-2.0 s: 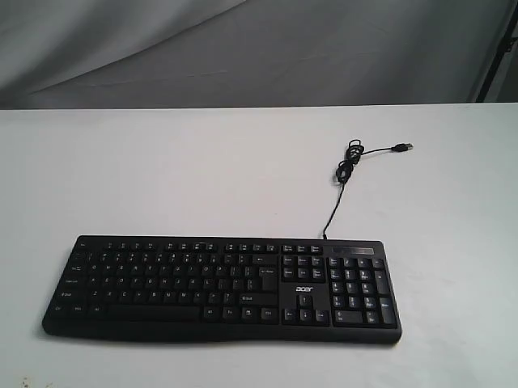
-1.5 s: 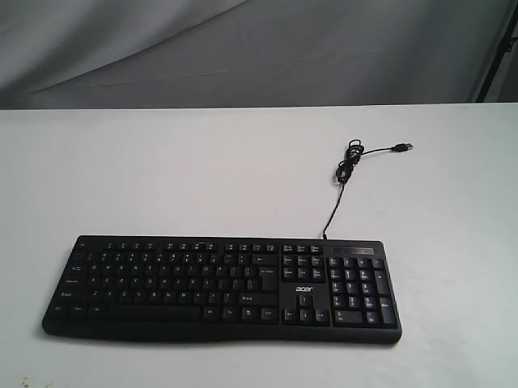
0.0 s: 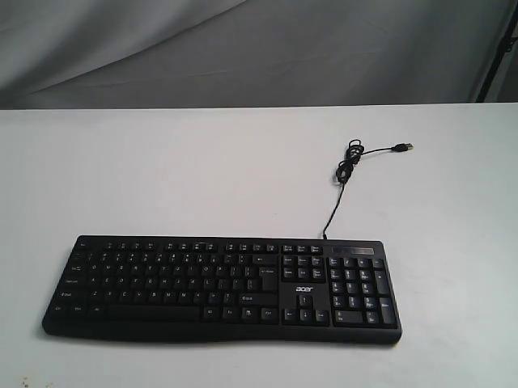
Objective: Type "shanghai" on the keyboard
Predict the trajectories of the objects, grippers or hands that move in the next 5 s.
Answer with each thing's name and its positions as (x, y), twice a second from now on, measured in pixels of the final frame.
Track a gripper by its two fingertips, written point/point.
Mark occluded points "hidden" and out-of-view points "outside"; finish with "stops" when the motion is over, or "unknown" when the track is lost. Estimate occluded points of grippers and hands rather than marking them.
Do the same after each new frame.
robot's right gripper: outside outside outside outside (278, 95)/(278, 95) (175, 200)/(175, 200) (155, 228)/(155, 228) (98, 253)/(98, 253) (101, 267)/(101, 267) (93, 273)/(93, 273) (95, 272)/(95, 272)

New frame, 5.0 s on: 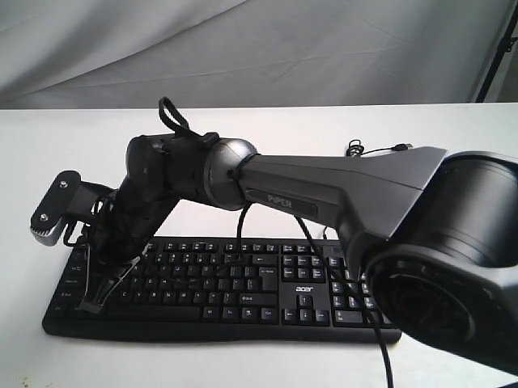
robot's right gripper: (95, 272)/(95, 272) (99, 278)/(99, 278) (99, 269)/(99, 269) (142, 256)/(142, 256) (156, 258)/(156, 258) (157, 265)/(157, 265) (157, 268)/(157, 268) (159, 273)/(159, 273) (157, 275)/(157, 275) (157, 276)/(157, 276) (158, 280)/(158, 280)

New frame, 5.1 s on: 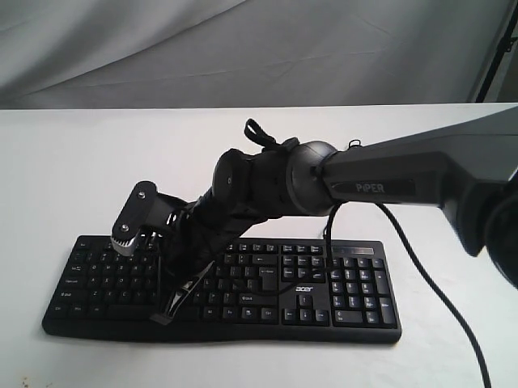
robot's right gripper: (158, 280)/(158, 280) (131, 260)/(131, 260) (91, 276)/(91, 276) (87, 271)/(87, 271) (78, 269)/(78, 269) (83, 272)/(83, 272) (86, 277)/(86, 277) (84, 282)/(84, 282) (83, 262)/(83, 262) (132, 260)/(132, 260) (157, 278)/(157, 278)

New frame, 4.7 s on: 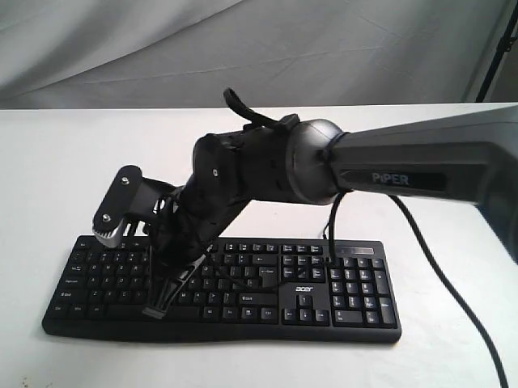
robot's right gripper: (156, 270)/(156, 270) (158, 284)/(158, 284) (159, 286)/(159, 286) (159, 287)/(159, 287) (161, 292)/(161, 292) (163, 295)/(163, 295) (161, 292)/(161, 292) (136, 271)/(136, 271) (139, 278)/(139, 278) (143, 278)/(143, 278) (145, 281)/(145, 281)

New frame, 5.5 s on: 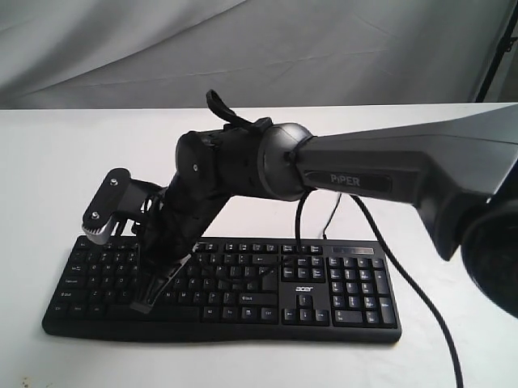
robot's right gripper: (146, 271)/(146, 271) (156, 270)/(156, 270) (157, 269)/(157, 269) (157, 274)/(157, 274) (158, 276)/(158, 276) (159, 279)/(159, 279) (158, 280)/(158, 280) (116, 268)/(116, 268) (81, 263)/(81, 263) (82, 270)/(82, 270) (81, 278)/(81, 278)

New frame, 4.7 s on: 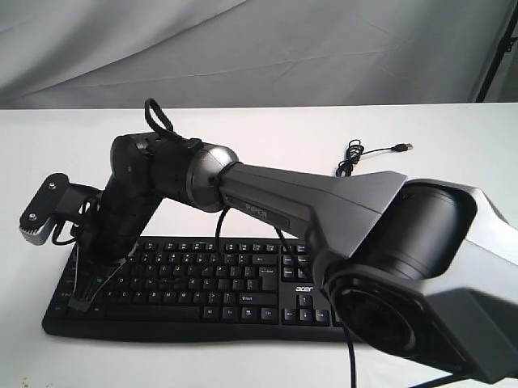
robot's right gripper: (85, 275)/(85, 275) (81, 278)/(81, 278) (86, 268)/(86, 268) (149, 242)/(149, 242) (184, 252)/(184, 252) (179, 258)/(179, 258) (182, 259)/(182, 259) (185, 263)/(185, 263) (186, 265)/(186, 265) (187, 268)/(187, 268) (180, 237)/(180, 237)

